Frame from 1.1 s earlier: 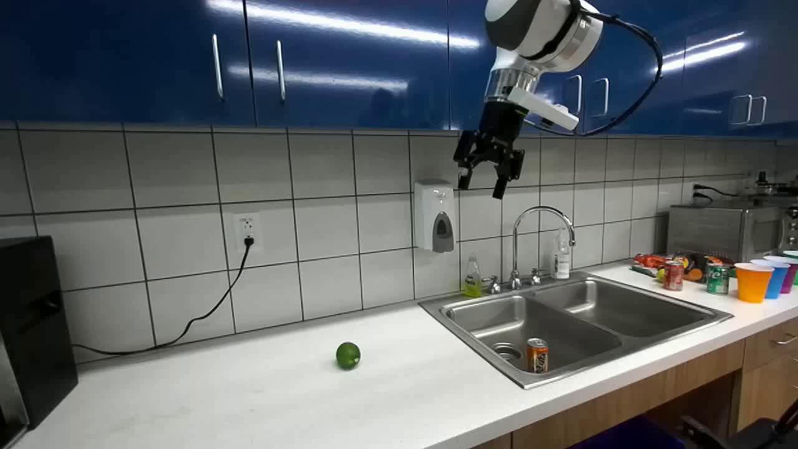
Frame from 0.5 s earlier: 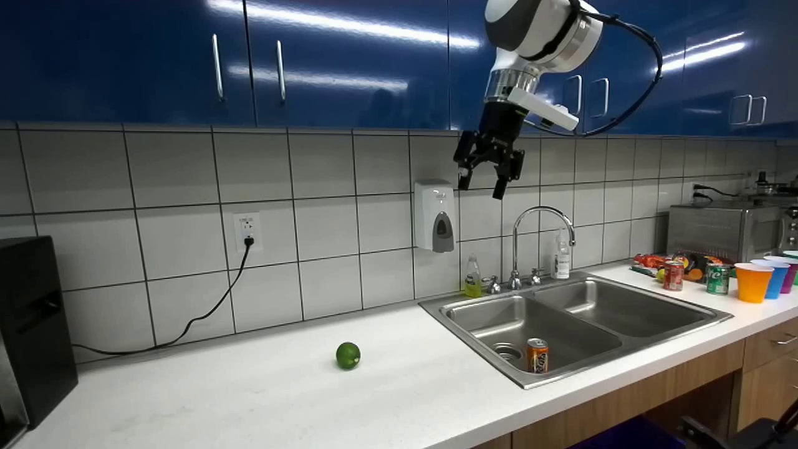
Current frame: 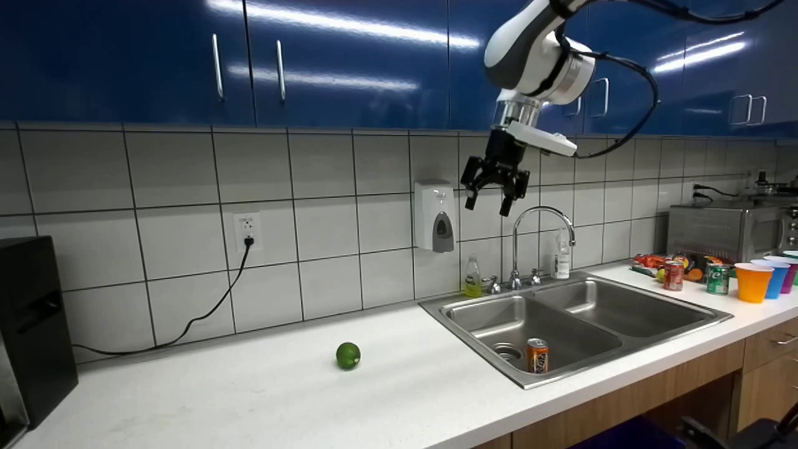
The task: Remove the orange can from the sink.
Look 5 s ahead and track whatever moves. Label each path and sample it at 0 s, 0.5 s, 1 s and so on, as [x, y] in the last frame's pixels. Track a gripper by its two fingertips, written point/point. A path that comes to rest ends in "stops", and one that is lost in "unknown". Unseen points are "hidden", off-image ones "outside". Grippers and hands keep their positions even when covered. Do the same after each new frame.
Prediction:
gripper: [502, 214]/[471, 209] [515, 241]/[485, 238] [525, 263]/[495, 262] [533, 288]/[503, 289] [546, 302]/[515, 302] [558, 313]/[527, 314] [556, 327]/[526, 328] [553, 336]/[524, 338] [554, 344]/[525, 347] stops

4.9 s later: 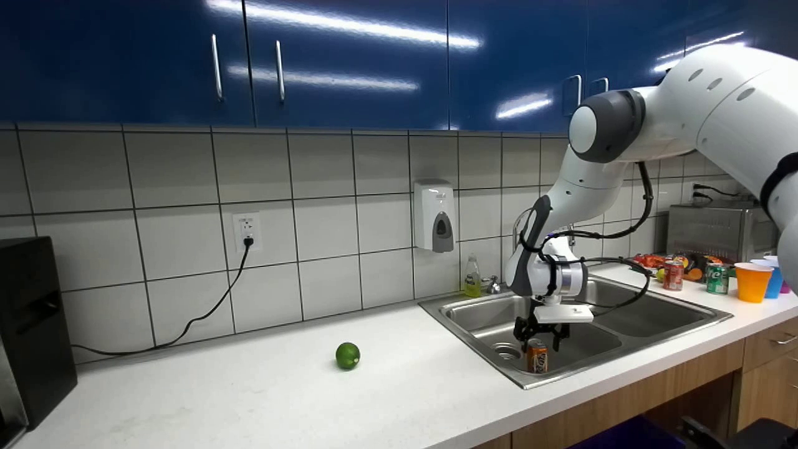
orange soda can: [537, 358] [537, 358] [527, 354] [505, 326] [489, 318] [473, 311] [464, 318] [461, 337] [458, 355] stops
gripper: [554, 349]/[526, 351] [548, 353]/[528, 355] [537, 347]/[519, 349] [514, 321]/[497, 323] [495, 300]/[478, 303] [480, 294]/[462, 297] [467, 313]/[450, 317] [466, 335]/[448, 342] [468, 347]/[450, 354] [469, 346]/[448, 355] [470, 339]/[444, 350]

